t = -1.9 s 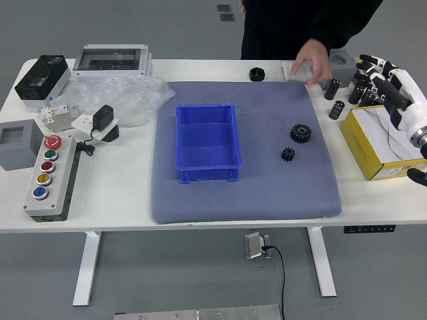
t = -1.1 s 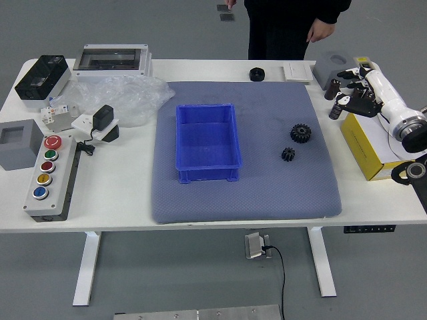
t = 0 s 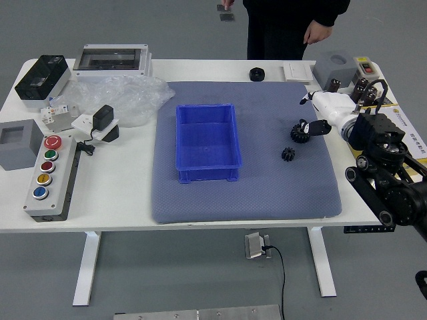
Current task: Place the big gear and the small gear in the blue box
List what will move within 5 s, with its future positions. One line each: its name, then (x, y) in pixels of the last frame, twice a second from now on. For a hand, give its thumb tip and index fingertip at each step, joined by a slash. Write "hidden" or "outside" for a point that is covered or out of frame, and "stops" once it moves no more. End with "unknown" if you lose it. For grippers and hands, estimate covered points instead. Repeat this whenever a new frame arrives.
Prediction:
big black gear: (301, 133) (301, 133) (301, 133) (301, 133) (301, 133) (300, 134) (300, 134) (298, 129) (299, 126) (300, 125) (301, 123)
white and black robot hand: (302, 122)/(300, 103) (306, 140)/(302, 117) (308, 146)/(305, 119) (303, 143)/(299, 116) (301, 144)/(296, 118) (299, 144)/(297, 124) (296, 140)/(298, 124) (296, 134)/(300, 119) (299, 131)/(303, 117) (300, 131)/(305, 116) (301, 128)/(306, 113)
human hand on the left: (232, 5)/(226, 10) (234, 6)/(228, 11) (236, 7)/(230, 13) (232, 7)/(226, 12) (230, 6)/(223, 12) (227, 4)/(221, 9) (225, 3)/(218, 8) (225, 4)/(218, 9) (224, 7)/(216, 13) (226, 11)/(219, 17) (236, 16)/(230, 22)
human hand on the right: (305, 41)/(309, 44) (308, 43)/(312, 45) (308, 44)/(312, 46) (307, 43)/(311, 45) (308, 43)/(312, 46) (308, 45)/(313, 47) (309, 46)/(314, 48) (311, 47)/(315, 49) (312, 50)/(317, 52) (313, 55)/(318, 57) (318, 55)/(323, 59)

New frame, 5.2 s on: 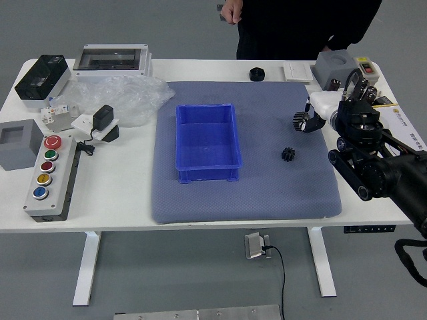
big black gear: (302, 121) (298, 113) (274, 124) (252, 137) (257, 136) (263, 136) (268, 135) (273, 135) stops
white and black robot hand: (302, 126)/(306, 112) (300, 119)/(302, 103) (294, 111)/(297, 102) (299, 122)/(302, 117) (296, 127)/(300, 118) (293, 131)/(297, 118) (289, 136)/(295, 119) (287, 140)/(294, 121) (289, 145)/(296, 129) (286, 152)/(292, 135) (280, 156)/(285, 140)
human hand on the left: (238, 19)/(233, 24) (189, 37)/(185, 46) (220, 49)/(196, 67) (231, 51)/(225, 60) (218, 46)/(213, 54) (206, 42)/(202, 48) (193, 38)/(190, 42) (191, 35)/(188, 38) (206, 39)/(206, 43) (191, 39)/(189, 43) (180, 29)/(176, 34)
human hand on the right: (322, 53)/(326, 59) (333, 51)/(339, 59) (339, 51)/(354, 57) outside outside outside outside outside outside outside outside

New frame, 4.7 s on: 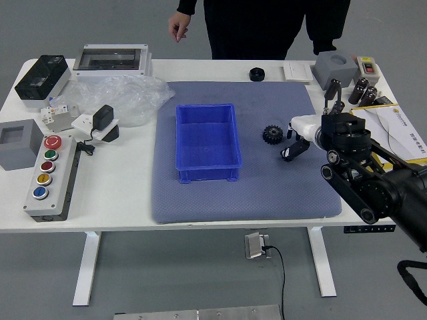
small black gear: (288, 155) (288, 155) (288, 155) (288, 155) (288, 155) (290, 145) (273, 117) (230, 115) (223, 122) (216, 130) (208, 137)
white and black robot hand: (283, 154)/(289, 137) (279, 158)/(282, 141) (281, 162)/(284, 145) (283, 162)/(285, 147) (285, 159)/(287, 147) (288, 151)/(290, 137) (271, 124)/(271, 109) (228, 123)/(227, 107) (235, 126)/(235, 109) (242, 130)/(244, 111) (248, 133)/(252, 113)
human hand on the left: (180, 37)/(177, 42) (180, 23)/(175, 28) (180, 20)/(173, 25) (179, 15)/(172, 20) (183, 15)/(178, 21) (187, 23)/(182, 29) (181, 28)/(175, 35) (185, 29)/(179, 35) outside outside outside
human hand on the right: outside outside outside outside (329, 57)/(347, 63) (318, 54)/(330, 54) (307, 57)/(314, 55) (294, 35)/(298, 37) (299, 35)/(303, 37) (304, 34)/(308, 36) (309, 34)/(313, 36)

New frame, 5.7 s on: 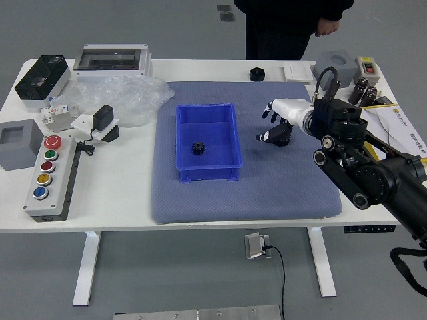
big black gear: (280, 137) (280, 137) (280, 137) (280, 137) (280, 137) (280, 137) (280, 137) (281, 136) (282, 131) (284, 114) (260, 92)
white and black robot hand: (258, 138)/(264, 117) (264, 136)/(267, 114) (269, 143)/(267, 118) (274, 145)/(269, 117) (278, 143)/(273, 115) (281, 147)/(278, 122) (281, 150)/(278, 127) (280, 149)/(278, 127) (280, 143)/(280, 121) (282, 127)/(283, 103) (261, 108)/(258, 79)
human hand on the left: outside outside outside outside outside (207, 13)/(201, 20) (210, 10)/(205, 15) (211, 9)/(205, 13) (211, 12)/(203, 15) (215, 15)/(208, 19) (218, 20)/(214, 25)
human hand on the right: (316, 34)/(320, 35) (316, 33)/(321, 36) (318, 33)/(322, 36) (324, 37)/(328, 39) (324, 50)/(330, 53) (312, 46)/(317, 48) (306, 47)/(311, 49) (304, 51)/(309, 52) (303, 56)/(308, 57) (299, 59)/(304, 61) (300, 58)/(305, 62)

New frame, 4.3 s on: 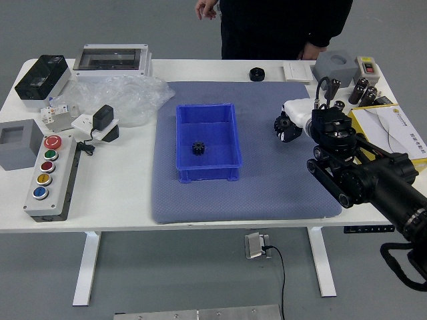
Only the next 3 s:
big black gear: (284, 125) (284, 98) (223, 83) (211, 110) (213, 135) (215, 156) (216, 161)
white and black robot hand: (282, 137)/(283, 115) (284, 112)/(283, 87) (227, 102)/(220, 69) (213, 127)/(207, 97) (208, 125)/(207, 88) (216, 117)/(220, 75) (258, 89)/(271, 50)
human hand on the left: (213, 15)/(204, 17) (220, 15)/(215, 21) (215, 28)/(212, 31) (198, 27)/(192, 35) (200, 23)/(194, 28) (203, 27)/(196, 33) (209, 57)/(199, 72)
human hand on the right: (298, 58)/(303, 61) (300, 59)/(306, 63) (299, 57)/(304, 60) (269, 52)/(275, 55) (295, 54)/(301, 57) (317, 54)/(323, 57) (318, 46)/(324, 49)

